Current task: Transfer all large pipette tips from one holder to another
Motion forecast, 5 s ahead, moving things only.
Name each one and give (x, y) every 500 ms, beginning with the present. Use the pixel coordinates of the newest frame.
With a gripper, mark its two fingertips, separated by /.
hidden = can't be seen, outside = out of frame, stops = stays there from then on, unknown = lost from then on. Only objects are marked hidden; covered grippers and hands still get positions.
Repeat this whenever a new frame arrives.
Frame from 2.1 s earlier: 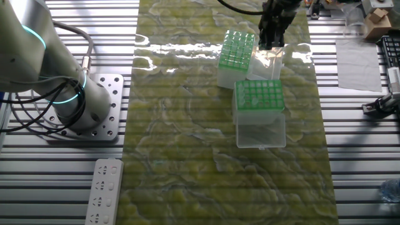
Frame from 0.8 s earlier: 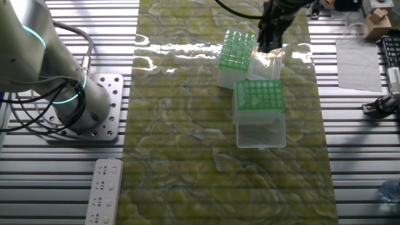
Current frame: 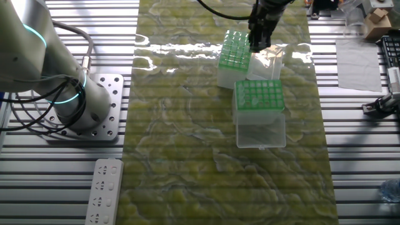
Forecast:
large clear pipette tip: (247, 63) (247, 63) (247, 63) (248, 60) (250, 55) (253, 47) (258, 34) (256, 38) (254, 42) (253, 47) (250, 55)
gripper: (252, 45)/(252, 51) (250, 46)/(250, 52) (249, 46)/(249, 52) (249, 48)/(249, 51) (251, 42)/(251, 45) (257, 31)/(257, 34) (265, 17)/(266, 20) (266, 11)/(267, 14) (262, 14)/(263, 17) (258, 29)/(260, 32) (257, 38)/(258, 41)

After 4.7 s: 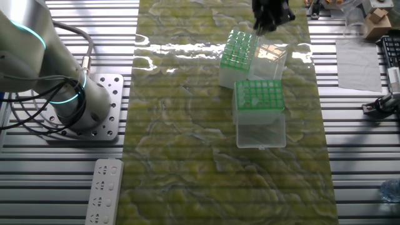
large clear pipette tip: (252, 48) (249, 59) (246, 66) (246, 68) (246, 70) (245, 73) (244, 85) (241, 102) (240, 108) stops
gripper: (259, 32)/(260, 35) (255, 40)/(256, 43) (252, 47)/(254, 50) (251, 49)/(253, 52) (252, 51)/(255, 53) (251, 54)/(253, 57) (250, 57)/(252, 59) (251, 52)/(257, 59) (251, 40)/(258, 52) (251, 23)/(255, 35) (253, 23)/(255, 29)

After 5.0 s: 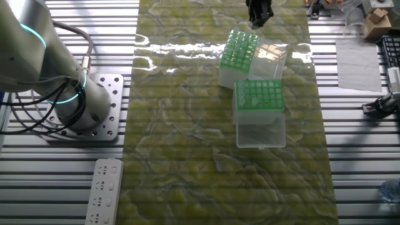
large clear pipette tip: (246, 47) (246, 47) (246, 47) (246, 47) (247, 44) (248, 37) (251, 29) (256, 16) (255, 15) (256, 21) (259, 31)
gripper: (253, 24)/(255, 29) (253, 28)/(255, 33) (248, 27)/(252, 38) (248, 31)/(250, 36) (248, 31)/(250, 36) (249, 27)/(250, 29) (255, 14)/(256, 16) outside outside (261, 4)/(263, 6) (263, 23)/(266, 24)

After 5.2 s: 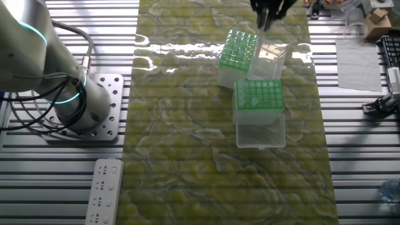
large clear pipette tip: (261, 35) (262, 48) (261, 54) (258, 58) (254, 62) (251, 67) (251, 69) (244, 100) stops
gripper: (263, 30)/(267, 32) (266, 44)/(269, 45) (262, 48)/(265, 49) (260, 49)/(263, 50) (255, 51)/(258, 53) (255, 53)/(258, 55) (255, 56)/(258, 57) (252, 54)/(261, 59) (253, 43)/(265, 53) (253, 29)/(260, 40) (250, 24)/(253, 36)

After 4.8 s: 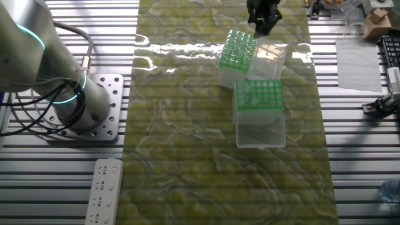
large clear pipette tip: (243, 58) (243, 58) (243, 58) (243, 58) (243, 58) (243, 58) (243, 58) (243, 57) (242, 53) (245, 40) (249, 25)
gripper: (251, 25)/(256, 36) (248, 26)/(249, 35) (250, 33)/(251, 39) (252, 38)/(253, 44) (251, 41)/(252, 47) (249, 40)/(249, 46) (245, 41)/(246, 47) (246, 41)/(246, 46) (246, 38)/(247, 40) (252, 25)/(252, 27) (258, 11)/(258, 14)

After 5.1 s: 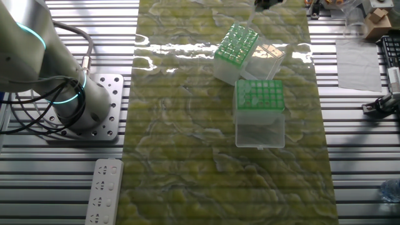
large clear pipette tip: (249, 22) (251, 19) (251, 19) (255, 26) (258, 35) (261, 44) (262, 49) (262, 53) (259, 59) (256, 65) (257, 69)
gripper: (258, 8)/(259, 11) (261, 2)/(262, 5) (259, 3)/(261, 5) (260, 10)/(262, 13) (263, 24)/(266, 25) (264, 36)/(268, 38) (263, 43)/(267, 44) (263, 47)/(266, 49) (261, 50)/(264, 51) (258, 54)/(261, 55) (258, 56)/(261, 57)

